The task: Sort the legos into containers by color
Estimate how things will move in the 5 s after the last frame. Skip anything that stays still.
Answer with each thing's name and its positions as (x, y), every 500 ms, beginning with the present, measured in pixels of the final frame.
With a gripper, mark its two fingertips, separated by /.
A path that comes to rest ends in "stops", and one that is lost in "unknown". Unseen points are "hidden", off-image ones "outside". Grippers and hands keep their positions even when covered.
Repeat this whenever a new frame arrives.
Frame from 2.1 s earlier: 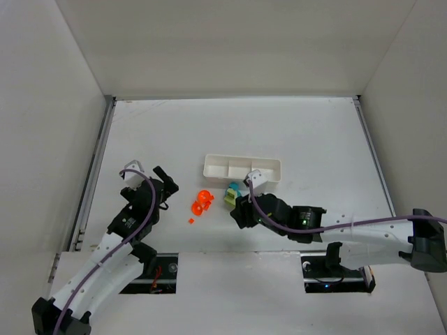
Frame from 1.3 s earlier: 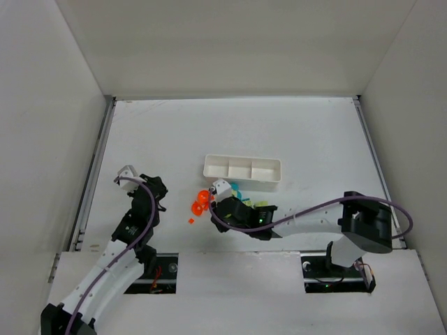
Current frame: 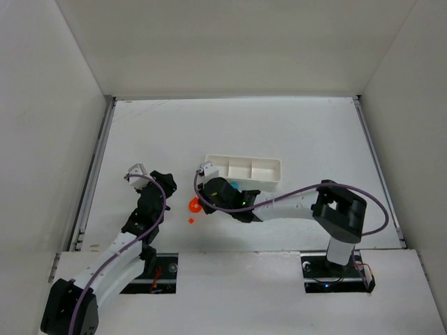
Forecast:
orange round lego ring: (196, 205) (230, 177) (245, 166) (242, 169) (239, 172) stops
orange lego dome: hidden (204, 197) (204, 197) (204, 197) (204, 197) (216, 187) (231, 174) (236, 174) stops
robot's left gripper: (161, 179)/(169, 174) (184, 184)/(192, 181) (192, 193)/(204, 192) (195, 195)/(203, 194) (196, 195)/(200, 194) (196, 182)/(199, 181) (228, 161)/(230, 161) (231, 161)/(239, 160) (185, 174)/(192, 172) (157, 186)/(163, 182) (157, 189)/(163, 185)
robot's right gripper: (199, 200)/(200, 200) (248, 161)/(249, 161) (249, 162)/(253, 162) (246, 161)/(256, 160) (245, 162)/(254, 161) (251, 161)/(260, 160) (263, 156)/(272, 157) (264, 155)/(272, 156) (215, 186)/(219, 185) (191, 223)/(198, 218) (190, 221)/(196, 216)

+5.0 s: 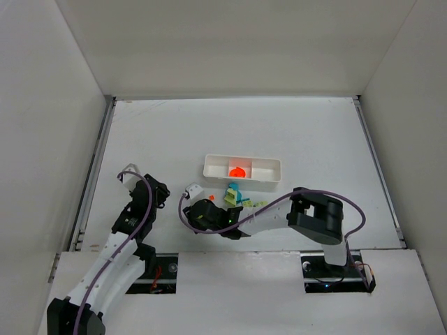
robot's left gripper: (157, 189)/(163, 185) (157, 189)/(163, 184) (156, 188)/(161, 183) (164, 191)/(170, 186) (195, 202)/(205, 201) (201, 203)/(209, 204) (203, 205)/(209, 206) (205, 195)/(209, 195) (230, 166)/(235, 167) (231, 163)/(242, 164) (184, 175)/(194, 173)
robot's right gripper: (189, 221)/(196, 216) (190, 220)/(196, 215) (190, 218)/(193, 215) (197, 207)/(200, 205) (238, 161)/(241, 161) (237, 163)/(247, 161) (241, 167)/(250, 165) (248, 162)/(258, 160) (264, 160)/(274, 160) (266, 161)/(272, 161) (210, 190)/(215, 188)

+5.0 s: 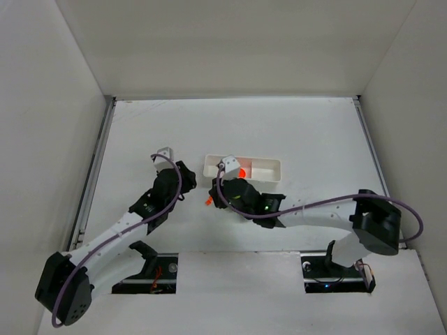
robot's left gripper: (184, 175)/(194, 173) (176, 188)/(185, 184) (177, 189)/(186, 186) (172, 185)/(180, 181) (187, 195)/(196, 192) (203, 196)/(212, 195) (206, 194)/(213, 193) (209, 194)/(214, 194) (207, 182)/(211, 182) (231, 160)/(236, 160) (235, 160)/(244, 160)
robot's right gripper: (210, 190)/(215, 188) (208, 207)/(216, 202) (205, 203)/(212, 199) (207, 201)/(209, 199) (231, 162)/(234, 161) (237, 165)/(246, 164) (245, 170)/(255, 168) (245, 170)/(254, 169) (255, 165)/(265, 165) (262, 163)/(272, 164) (262, 163)/(272, 164)

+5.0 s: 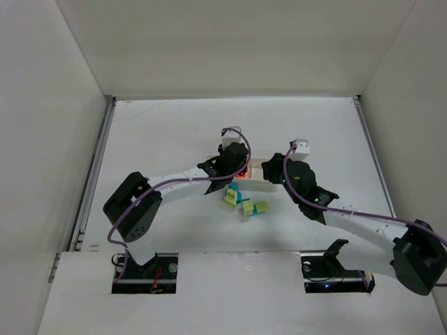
lime green lego brick: (262, 207) hidden hidden hidden (252, 175) (248, 171) (245, 174) (245, 174) (249, 171) (251, 166) (230, 163)
teal flower-shaped lego: (246, 200) hidden hidden hidden (245, 166) (240, 165) (236, 169) (236, 173) (232, 174) (221, 171) (191, 170)
lime and teal lego stack: (251, 209) hidden hidden hidden (242, 177) (236, 175) (232, 181) (234, 185) (230, 186) (221, 183) (195, 181)
robot's left gripper: (235, 161)/(244, 161) (219, 164)/(228, 164) (200, 174)/(209, 173) (194, 176)/(207, 173) (210, 182)/(226, 192) (222, 181)/(241, 198) (226, 175)/(247, 191) (231, 175)/(246, 186) (233, 177)/(243, 183) (220, 173)/(230, 179) (187, 173)/(197, 175)
robot's right gripper: (263, 163)/(272, 163) (238, 199)/(254, 193) (242, 204)/(249, 201) (250, 187)/(258, 185) (247, 166)/(252, 166) (245, 162)/(248, 164) (241, 167)/(243, 170) (241, 168)/(243, 171) (242, 168)/(243, 171) (248, 160)/(250, 163) (223, 160)/(228, 162)

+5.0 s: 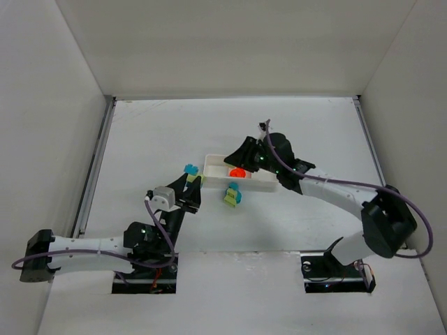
lime green lego brick: (230, 163) hidden (213, 172) stops
teal flower-shaped lego: (191, 170) (191, 175) (195, 180) (201, 188) (205, 197) (205, 197) (207, 197) (209, 196) (214, 186) (216, 182) (219, 179)
lime and teal lego stack: (195, 181) (197, 186) (201, 192) (207, 200) (210, 211) (211, 211) (212, 211) (212, 209) (216, 201) (217, 198) (220, 195)
robot's left gripper: (188, 172)/(199, 175) (188, 178)/(198, 180) (191, 183)/(201, 186) (197, 189)/(205, 194) (200, 199)/(207, 205) (201, 199)/(209, 205) (204, 201)/(213, 207) (208, 200)/(217, 206) (200, 193)/(224, 208) (203, 189)/(228, 203) (213, 186)/(233, 199)
robot's right gripper: (225, 160)/(230, 162) (215, 159)/(223, 161) (226, 162)/(233, 163) (229, 188)/(236, 182) (229, 190)/(231, 180) (207, 199)/(212, 191) (206, 202)/(210, 197) (206, 202)/(209, 199) (211, 189)/(214, 188) (214, 183)/(215, 184) (220, 181)/(221, 183)

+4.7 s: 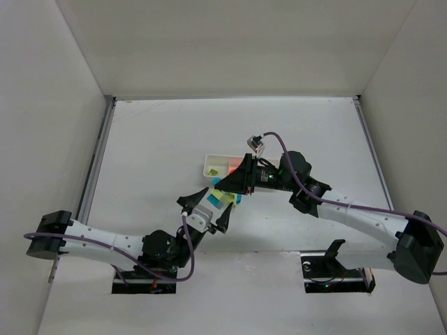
teal flower-shaped lego: (217, 182) (221, 177) (222, 176) (233, 165) (252, 161) (261, 171) hidden hidden hidden hidden hidden
lime and teal lego stack: (218, 198) (222, 193) (223, 191) (218, 191) (213, 194) (216, 191) (217, 183) (215, 176) (215, 179) stops
robot's left gripper: (208, 187)/(232, 201) (217, 187)/(233, 196) (219, 185)/(229, 191) (214, 186)/(224, 192) (205, 188)/(215, 192) (210, 185)/(219, 188) (213, 177)/(220, 179) (208, 168)/(211, 168) (210, 172)/(212, 172) stops
robot's right gripper: (215, 185)/(217, 186) (221, 179)/(222, 182) (221, 179)/(221, 181) (229, 167)/(230, 170) (254, 158)/(260, 161) (262, 167)/(270, 169) (260, 162)/(270, 163) (231, 184)/(239, 179) (222, 183)/(224, 181) (219, 183)/(221, 182) (219, 183)/(220, 183)

